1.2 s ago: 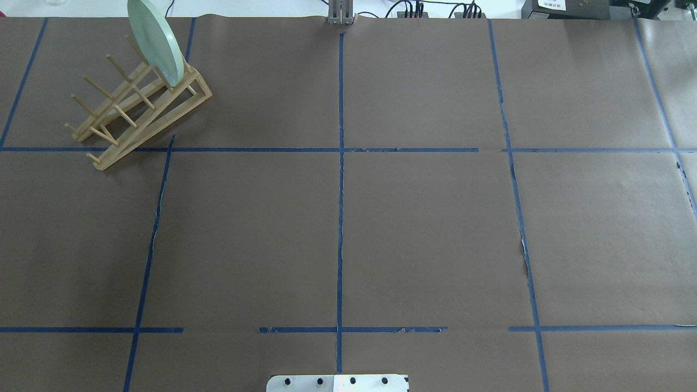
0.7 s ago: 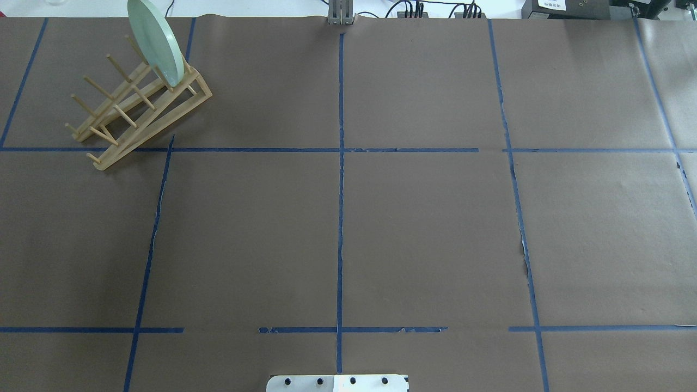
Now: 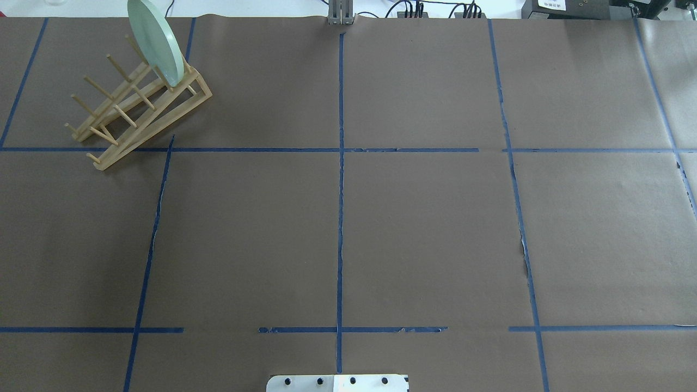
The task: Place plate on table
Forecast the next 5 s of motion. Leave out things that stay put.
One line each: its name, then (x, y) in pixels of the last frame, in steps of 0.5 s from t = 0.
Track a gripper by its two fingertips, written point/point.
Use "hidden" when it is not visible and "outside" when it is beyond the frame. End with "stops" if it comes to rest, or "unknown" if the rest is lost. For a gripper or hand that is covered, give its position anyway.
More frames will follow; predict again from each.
pale green plate: (156, 40) (156, 40) (156, 40) (156, 40) (156, 40) (155, 35) (152, 16) (149, 0) (180, 39) (230, 111) (253, 183)
black robot gripper: outside outside outside outside outside (138, 12)/(139, 3) outside outside outside (250, 71)/(241, 68) (281, 166)/(275, 163)

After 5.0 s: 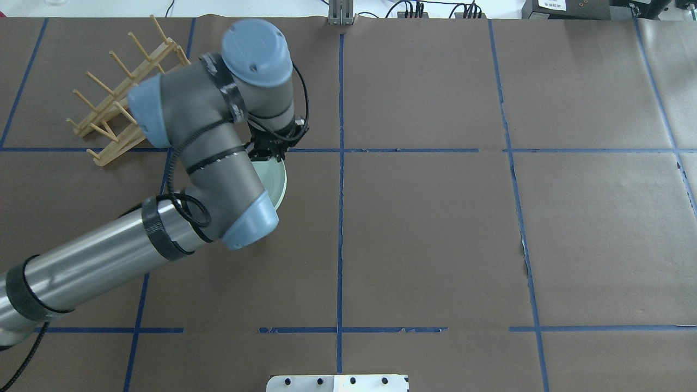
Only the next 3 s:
pale green plate: (254, 179) (246, 231) stops
black robot gripper: (280, 162)/(273, 158) (283, 204)/(284, 206) (252, 147)/(244, 139) (144, 66)/(147, 53) outside outside outside

